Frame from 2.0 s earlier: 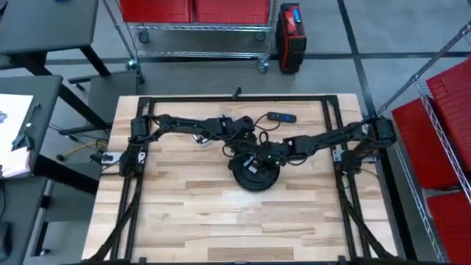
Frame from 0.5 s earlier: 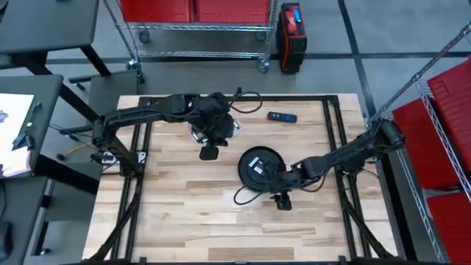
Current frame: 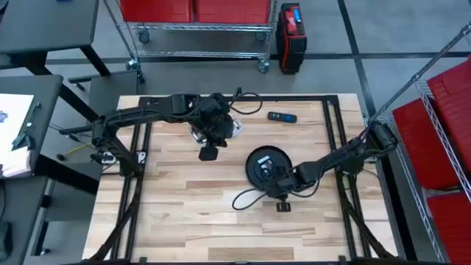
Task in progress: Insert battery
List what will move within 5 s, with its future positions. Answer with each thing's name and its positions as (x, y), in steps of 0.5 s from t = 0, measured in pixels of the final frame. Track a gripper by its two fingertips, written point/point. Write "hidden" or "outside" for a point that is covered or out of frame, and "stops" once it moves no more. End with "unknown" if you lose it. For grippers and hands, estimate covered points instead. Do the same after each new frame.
round black wall clock: (269, 168) (269, 161) (269, 156) (269, 156) (267, 159) (266, 161) (266, 152) (272, 141) (282, 147) stops
left gripper: (224, 145)/(227, 144) (230, 143)/(235, 139) (238, 146)/(245, 137) (247, 160)/(257, 146) (250, 160)/(258, 148) (252, 156)/(256, 149) (257, 151)/(257, 144) (264, 144)/(261, 141) (274, 149)/(270, 146) (271, 151)/(269, 146) (269, 152)/(268, 146)
right gripper: (263, 187)/(266, 180) (267, 173)/(269, 166) (270, 161)/(272, 155) (270, 162)/(272, 156) (270, 165)/(273, 159) (275, 165)/(278, 158) (298, 137)/(298, 128) (304, 140)/(305, 131) (305, 143)/(306, 135) stops

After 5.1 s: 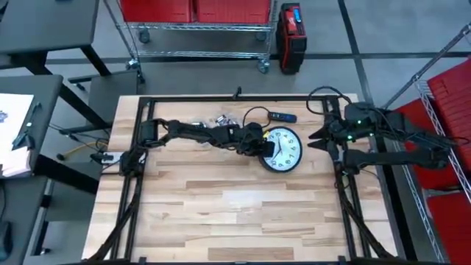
left gripper: (269, 152)/(269, 146) (269, 155)/(269, 148) (269, 155)/(269, 149) (267, 156)/(267, 149) (264, 157)/(265, 149) (258, 151)/(260, 144) (241, 138)/(245, 131) (224, 132)/(228, 126) (207, 131)/(210, 126) stops
right gripper: (307, 145)/(308, 137) (308, 146)/(309, 138) (308, 146)/(309, 138) (308, 146)/(309, 138) (308, 146)/(309, 138) (301, 149)/(302, 141) (282, 155)/(283, 147) (270, 156)/(273, 149) (263, 154)/(268, 149) (269, 145)/(274, 141) (280, 135)/(283, 130)

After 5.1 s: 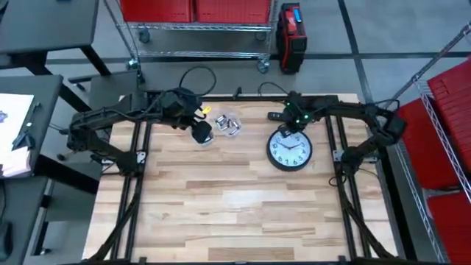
clear plastic battery tub: (202, 133) (202, 133) (202, 133) (202, 133) (202, 133) (200, 132) (194, 130) (188, 124) stops
left gripper: (204, 130)/(206, 126) (204, 130)/(206, 126) (205, 132)/(208, 128) (210, 136)/(212, 133) (218, 138)/(220, 136) (217, 141)/(219, 138) (206, 137)/(208, 135) (200, 132)/(202, 129) (211, 126)/(213, 124) (204, 122)/(206, 119) (189, 121)/(191, 119)
right gripper: (282, 133)/(285, 128) (280, 132)/(282, 125) (250, 124)/(251, 122) (252, 125)/(253, 123) (260, 124)/(260, 122) (264, 122)/(264, 120) (266, 122)/(266, 120) (266, 124)/(267, 122) (261, 127)/(261, 125) (249, 130)/(250, 128) (234, 131)/(234, 129)

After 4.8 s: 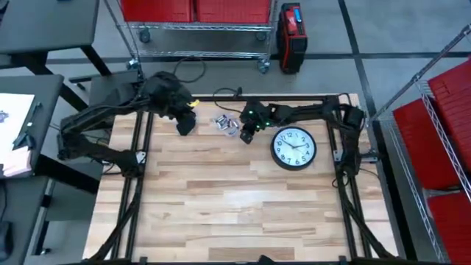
clear plastic battery tub: (187, 122) (187, 122) (187, 122) (187, 122) (187, 122) (187, 122) (181, 121) (175, 120) (170, 118) (166, 116) (163, 116)
clear plastic battery tub: (227, 124) (214, 123) (210, 121) (210, 120) (210, 120) (210, 120) (204, 119) (198, 119) (193, 117) (189, 115) (186, 114)
left gripper: (190, 119)/(192, 116) (188, 125)/(190, 122) (188, 126)/(190, 123) (188, 126)/(190, 123) (194, 121)/(197, 119) (224, 119)/(226, 117) (216, 120)/(218, 118) (208, 121)/(210, 118) (206, 117)/(208, 115) (205, 112)/(208, 110) (200, 109)/(202, 106)
right gripper: (241, 132)/(241, 130) (223, 130)/(224, 128) (223, 123)/(223, 121) (224, 119)/(225, 116) (235, 99)/(235, 96) (280, 66)/(280, 63) (283, 70)/(284, 67) (286, 74)/(287, 71) (286, 77)/(287, 74) (285, 80)/(286, 77) (294, 91)/(295, 89)

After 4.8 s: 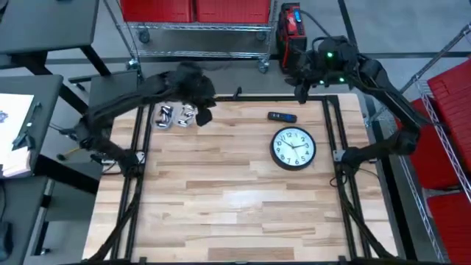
left gripper: (205, 110)/(208, 107) (192, 108)/(193, 106) (182, 109)/(182, 107) (184, 116)/(184, 114) (186, 124)/(186, 121) (188, 128)/(188, 126) (189, 133)/(189, 131) (195, 149)/(195, 147) (191, 154)/(191, 151) (188, 155)/(188, 153) (187, 155)/(187, 153)
right gripper: (285, 82)/(286, 79) (308, 106)/(308, 103) (324, 127)/(324, 124) (313, 134)/(313, 132) (302, 142)/(302, 140) (295, 147)/(295, 145) stops

